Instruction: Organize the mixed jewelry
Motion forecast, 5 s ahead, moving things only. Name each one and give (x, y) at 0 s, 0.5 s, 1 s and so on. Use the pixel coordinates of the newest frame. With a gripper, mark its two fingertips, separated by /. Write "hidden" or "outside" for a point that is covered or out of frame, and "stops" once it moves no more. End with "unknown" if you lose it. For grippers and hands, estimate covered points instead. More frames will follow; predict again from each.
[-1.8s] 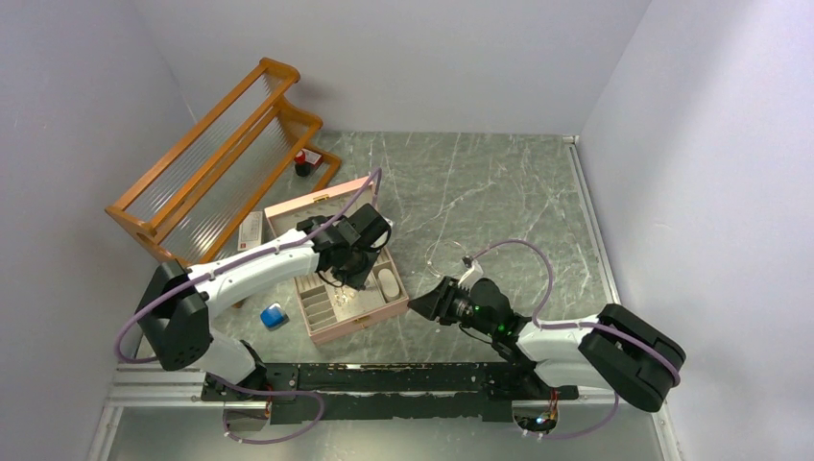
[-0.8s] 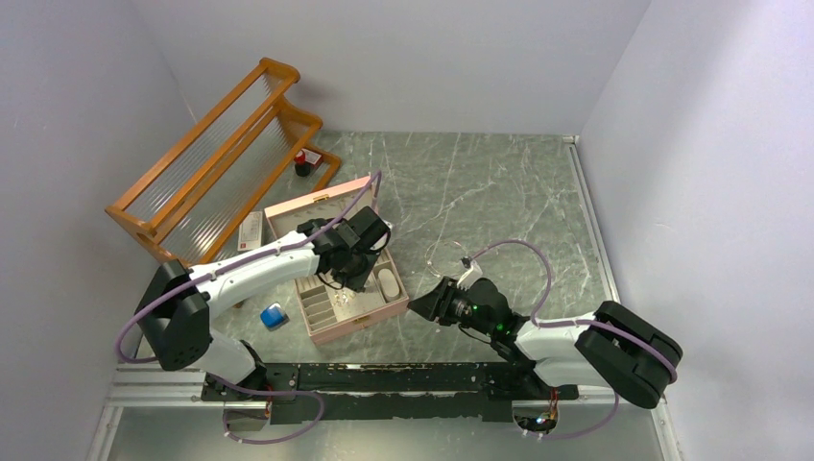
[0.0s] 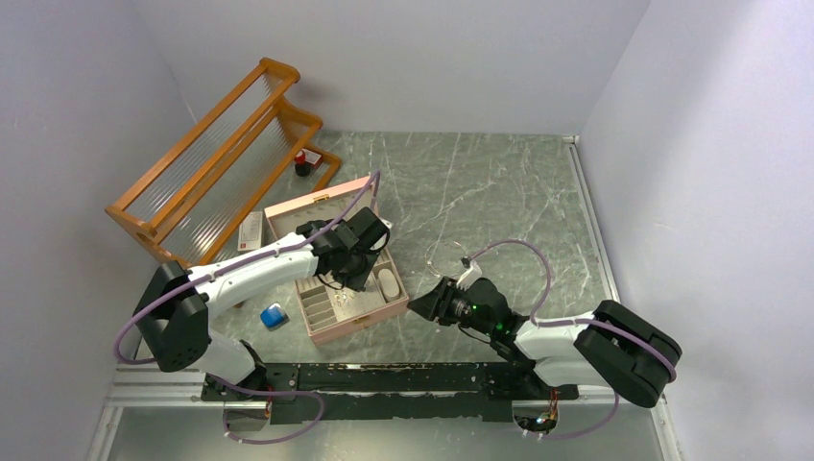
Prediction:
robot's left gripper: (358, 287)/(361, 288) (359, 288)/(362, 289) (359, 288)/(361, 290) (358, 288)/(366, 292) (363, 288)/(369, 292) (361, 284)/(375, 291) (350, 265)/(374, 275) (330, 254)/(361, 265) (327, 250)/(356, 260) (327, 250)/(356, 259) (339, 254)/(368, 260)
robot's right gripper: (409, 304)/(416, 305) (408, 303)/(416, 305) (408, 303)/(415, 305) (408, 303)/(415, 305) (408, 303)/(415, 305) (408, 303)/(415, 305) (420, 262)/(431, 265) (434, 247)/(453, 248) (420, 260)/(434, 256) (426, 264)/(431, 263) (436, 248)/(441, 247)

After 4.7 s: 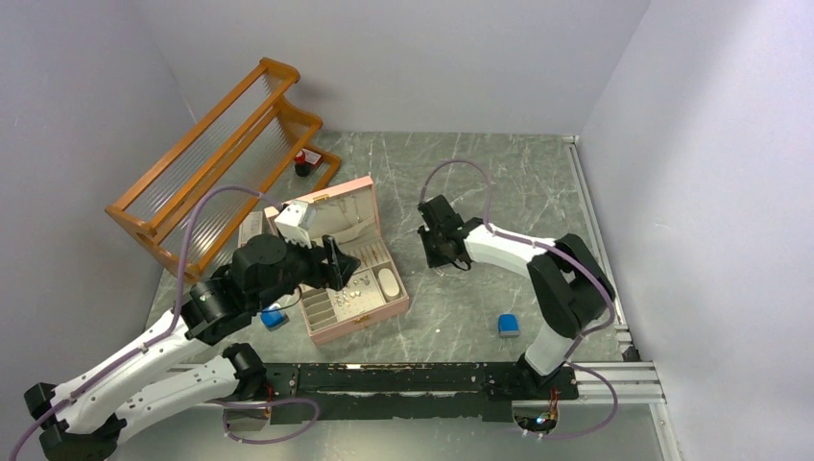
pink jewelry box: (340, 261) (340, 261) (340, 261) (340, 261) (340, 261) (340, 261) (340, 261) (340, 261) (340, 261) (346, 259) (370, 250)
thin silver hoop necklace: (446, 260) (440, 250) (412, 247) (396, 259) (385, 263) (381, 259) (378, 255) (353, 231) (322, 219) (326, 224) (347, 227)
robot's left gripper: (330, 251)/(359, 260) (353, 253)/(381, 256) (372, 245)/(399, 242) (377, 241)/(395, 237) (375, 249)/(387, 249) (381, 253)/(381, 253) (378, 247)/(378, 247) (338, 225)/(338, 225) (303, 216)/(304, 216) (309, 220)/(309, 220) (328, 223)/(328, 223)
robot's right gripper: (430, 262)/(435, 261) (433, 240)/(438, 239) (409, 262)/(412, 259) (393, 285)/(394, 281) (382, 289)/(383, 285) (381, 286)/(382, 282) (377, 280)/(385, 266) (393, 243)/(410, 238) (387, 250)/(406, 249) (387, 255)/(391, 255) (424, 255)/(425, 255)

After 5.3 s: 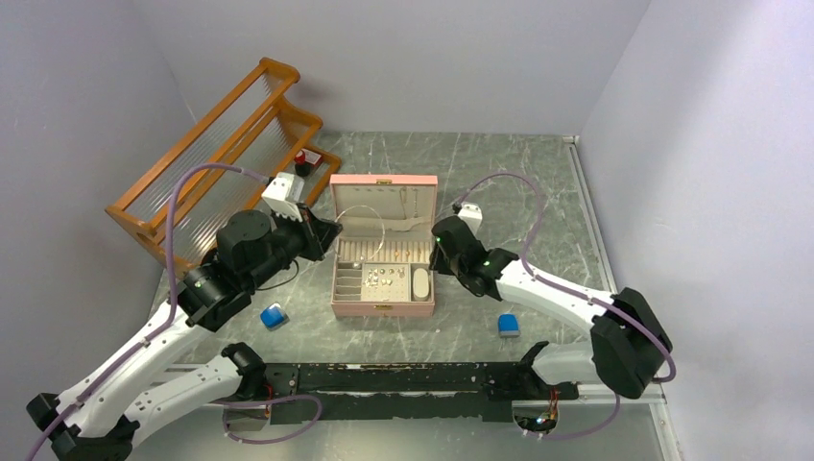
thin silver hoop necklace: (360, 229) (371, 222) (383, 223) (388, 224) (386, 225) (385, 225) (380, 221) (374, 217) (369, 213) stops
robot's left gripper: (339, 224)/(340, 224) (354, 215)/(354, 215) (369, 215)/(369, 215) (373, 218)/(373, 218) (370, 219)/(370, 219) (367, 218)/(368, 218) (344, 218)/(366, 220) (328, 219)/(357, 216) (319, 216)/(347, 212) stops
robot's right gripper: (432, 256)/(443, 258) (405, 240)/(425, 237) (396, 233)/(411, 230) (400, 228)/(402, 228) (395, 230)/(399, 229) (397, 234)/(399, 234) (399, 234)/(399, 234) (386, 216)/(386, 216) (383, 213)/(383, 213) (384, 209)/(384, 209) (383, 210)/(392, 211)

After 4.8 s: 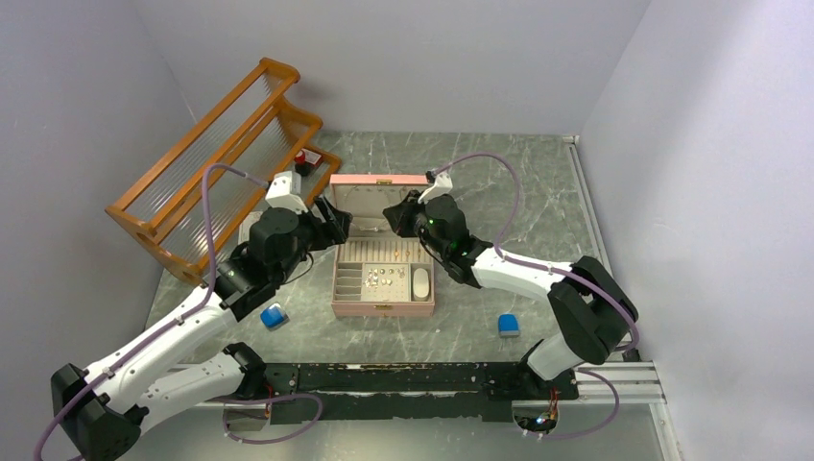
robot's left gripper: (320, 218)/(349, 214) (325, 221)/(354, 217) (330, 224)/(357, 216) (332, 224)/(357, 216) (338, 226)/(363, 218) (352, 230)/(374, 224) (359, 228)/(375, 225) (365, 231)/(372, 229) (368, 226)/(372, 225) stops
robot's right gripper: (385, 210)/(388, 210) (391, 207)/(402, 212) (398, 223)/(405, 235) (394, 218)/(397, 230) (387, 222)/(389, 229) (392, 230)/(392, 230) (389, 232)/(389, 232) (389, 235)/(389, 235) stops

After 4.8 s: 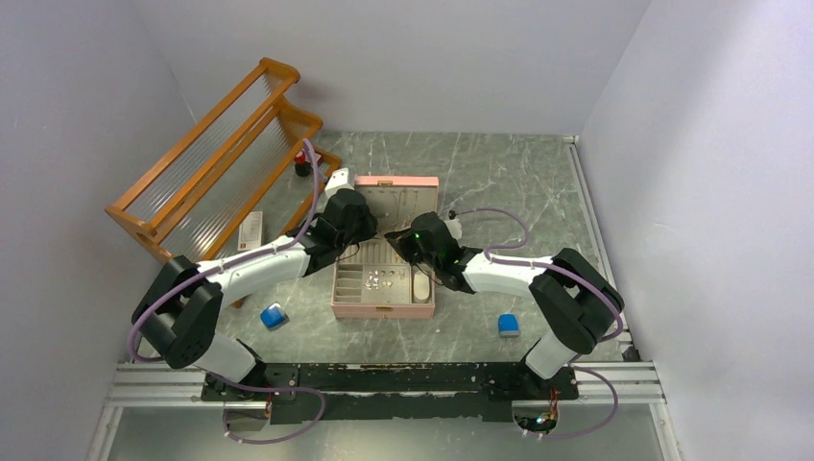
robot's left gripper: (370, 222)/(375, 221) (363, 221)/(373, 218) (360, 221)/(370, 218) (369, 219)/(378, 217) (372, 220)/(378, 218) (372, 220)/(377, 219) (370, 214)/(378, 212) (336, 210)/(362, 205) (313, 211)/(347, 209) (323, 214)/(355, 213) (322, 204)/(354, 203)
robot's right gripper: (387, 238)/(387, 238) (385, 239)/(385, 239) (385, 239)/(385, 239) (388, 238)/(388, 238) (391, 236)/(391, 237) (387, 231)/(388, 232) (396, 223)/(400, 228) (418, 211)/(434, 220) (428, 183)/(452, 190) (434, 188)/(448, 193) (432, 214)/(442, 216)

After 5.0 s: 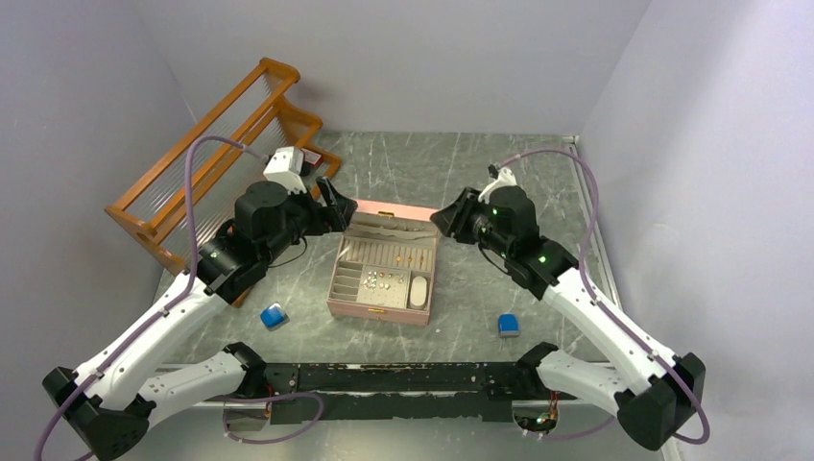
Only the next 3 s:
robot's left gripper: (322, 204)/(354, 203) (321, 226)/(353, 224) (329, 258)/(356, 258) (329, 282)/(347, 284) (337, 283)/(351, 284) (338, 282)/(352, 283) (294, 229)/(327, 231)
robot's right gripper: (432, 218)/(442, 220) (437, 276)/(444, 278) (436, 280)/(449, 283) (431, 286)/(442, 287) (429, 288)/(439, 289) (429, 285)/(439, 287) (454, 226)/(492, 233)

